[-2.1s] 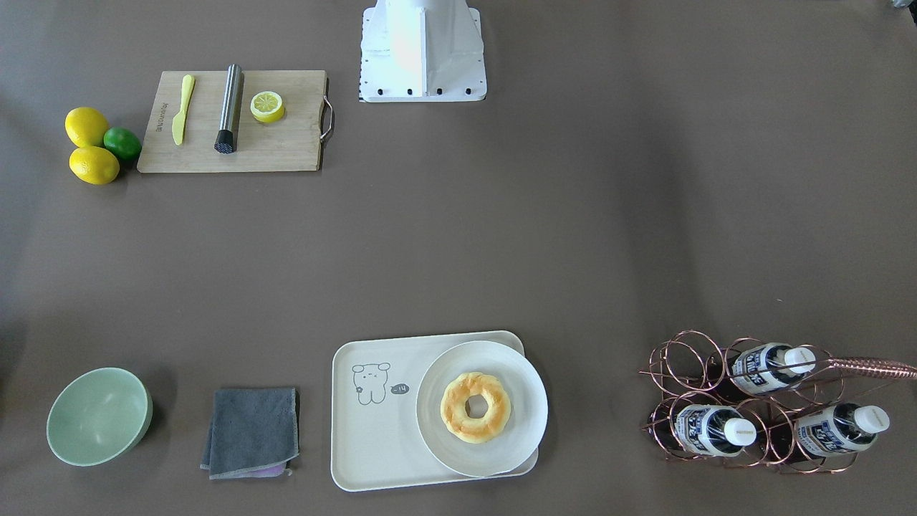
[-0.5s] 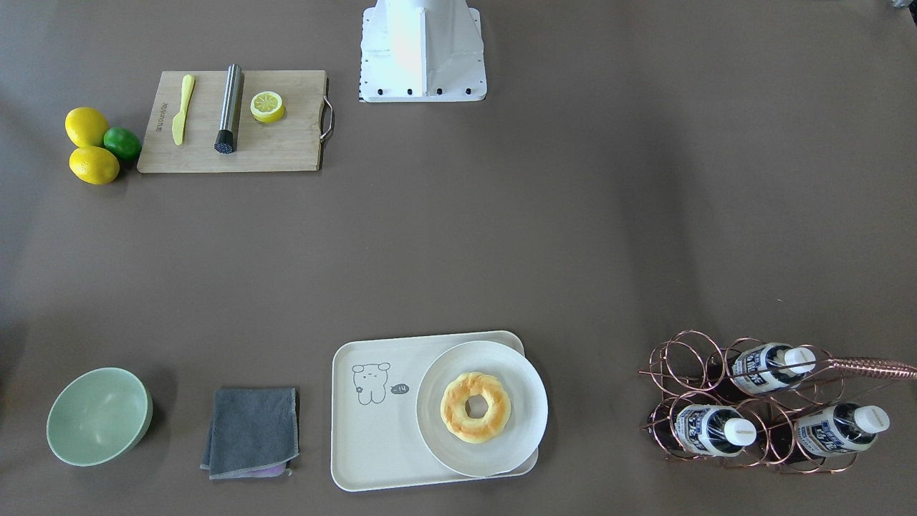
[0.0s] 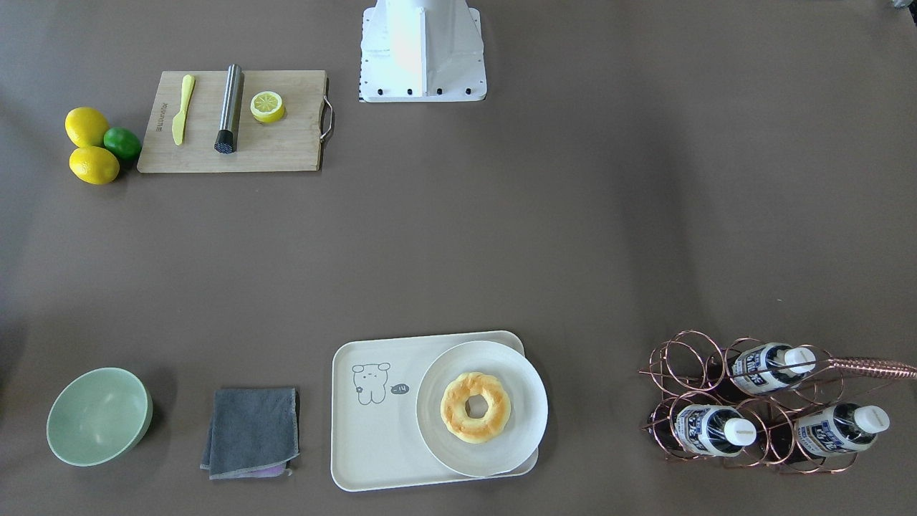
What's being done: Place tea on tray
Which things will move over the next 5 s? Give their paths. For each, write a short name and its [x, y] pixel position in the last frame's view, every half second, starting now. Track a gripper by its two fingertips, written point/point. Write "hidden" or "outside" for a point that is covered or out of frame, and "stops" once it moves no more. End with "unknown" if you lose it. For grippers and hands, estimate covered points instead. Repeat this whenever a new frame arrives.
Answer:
robot's left gripper: outside outside outside outside outside outside [912, 252]/[838, 230] [862, 285]/[788, 268] [853, 335]/[782, 323] [844, 362]/[775, 353] [821, 361]/[764, 353]

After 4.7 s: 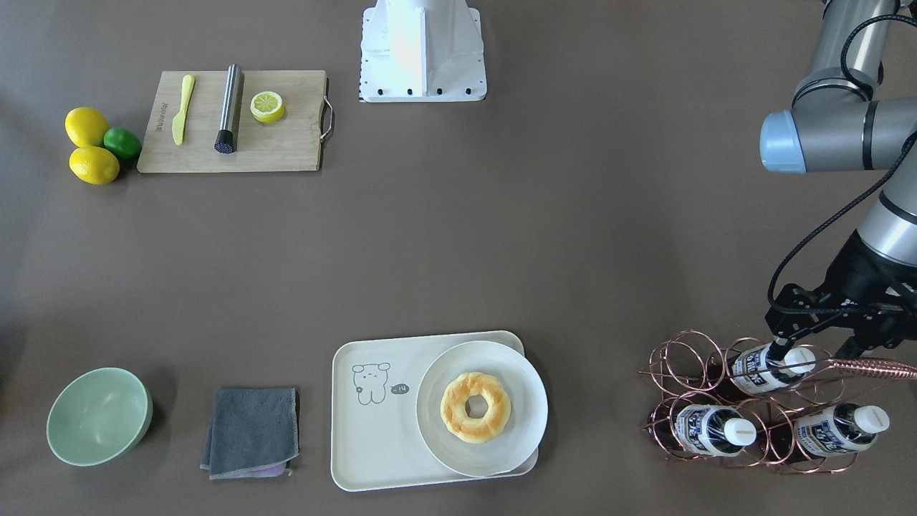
tea bottle with white cap: [759, 370] [759, 370] [759, 370] [759, 370] [759, 370] [759, 370] [772, 367] [791, 363] [813, 346] [837, 316] [798, 240]
robot's left gripper: [839, 363]/[772, 354] [813, 361]/[759, 353] [806, 367]/[758, 359] [824, 370]/[777, 363] [823, 369]/[779, 362] [813, 370]/[780, 364] [814, 372]/[788, 369] [857, 376]/[829, 373] [895, 353]/[865, 349] outside/[909, 318] outside/[889, 220]

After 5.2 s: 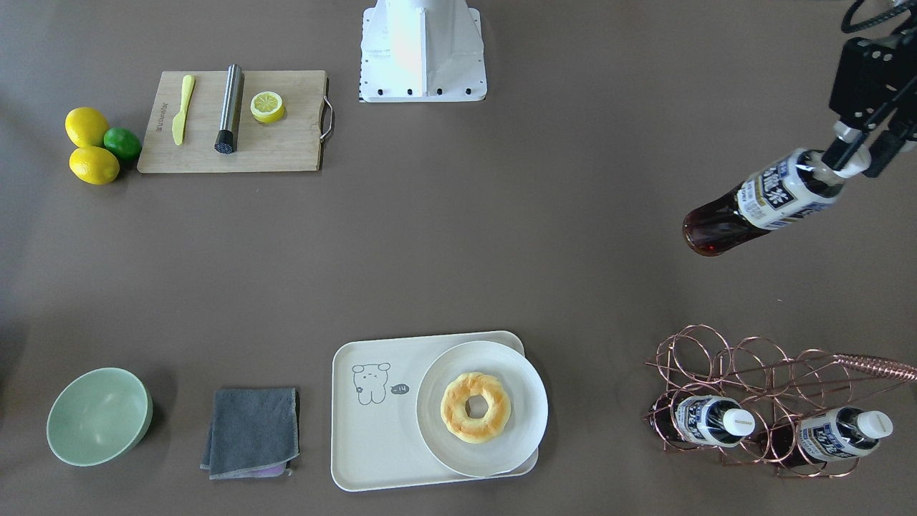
tea bottle with white cap: [769, 201] [640, 199] [510, 198] [469, 200] [441, 202] [425, 203] stops
robot's left gripper: [865, 183]/[835, 177] [674, 163]/[648, 160] [537, 166]/[513, 165] [469, 173]/[445, 173] [440, 171]/[418, 171] [435, 168]/[413, 167] [432, 168]/[412, 168] [433, 173]/[412, 172] [436, 175]/[414, 175] [452, 164]/[394, 161] [474, 176]/[412, 170]

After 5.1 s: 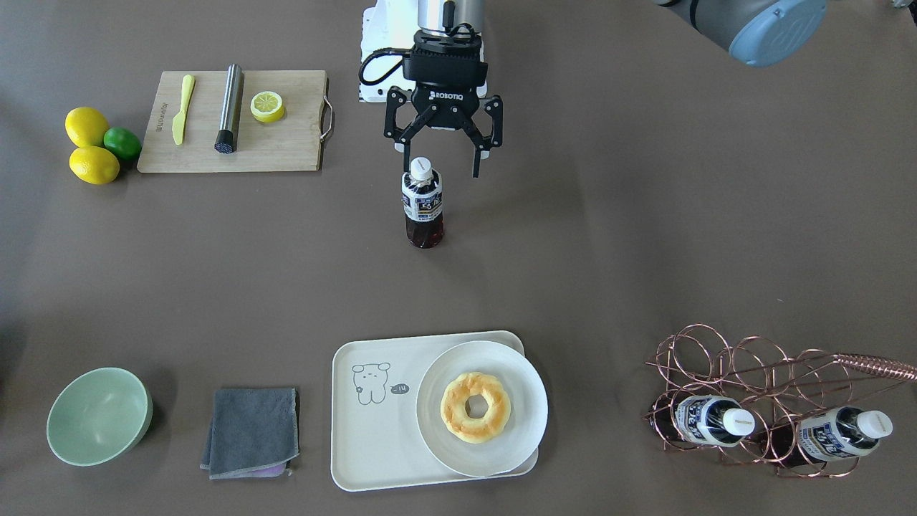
robot's left gripper: [479, 178]/[417, 172] [557, 212]/[491, 206] [650, 224]/[582, 223] [809, 221]/[745, 231] outside/[889, 225] outside outside outside outside stops
robot's right gripper: outside outside outside outside outside outside [157, 209]/[85, 227] [315, 170]/[246, 185] [415, 131]/[349, 141] [455, 133]/[393, 140] [459, 148]/[400, 153]

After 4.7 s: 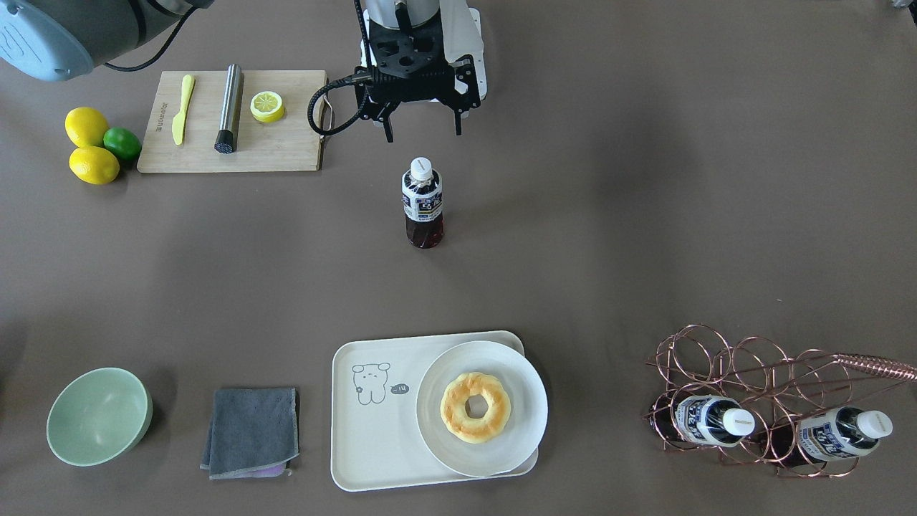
tea bottle with white cap: [423, 205] [423, 205] [423, 205] [423, 205] [423, 205] [422, 207] [422, 210] [406, 250] [381, 316] [357, 382] [352, 401]
robot's right gripper: [457, 137]/[396, 143] [462, 152]/[403, 157] [459, 160]/[404, 163] [450, 167]/[396, 169] [444, 170]/[395, 172] [441, 170]/[400, 171] [431, 174]/[410, 174] [416, 184]/[392, 185] [374, 279]/[346, 281] [343, 374]/[314, 377] [352, 377]/[324, 380]

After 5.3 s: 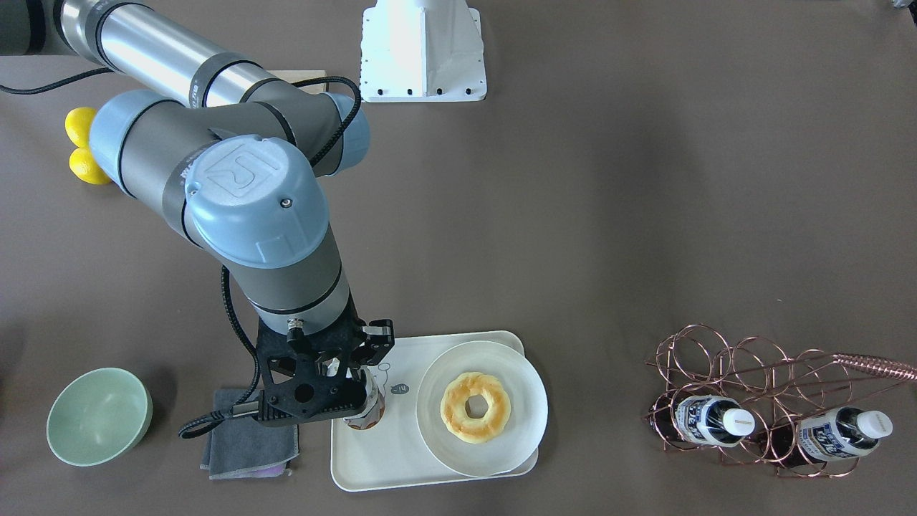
robot's right gripper: [358, 371]/[332, 375] [359, 374]/[333, 378] [373, 366]/[309, 377] [347, 297]/[264, 305] [174, 238]/[88, 238] outside outside outside stops

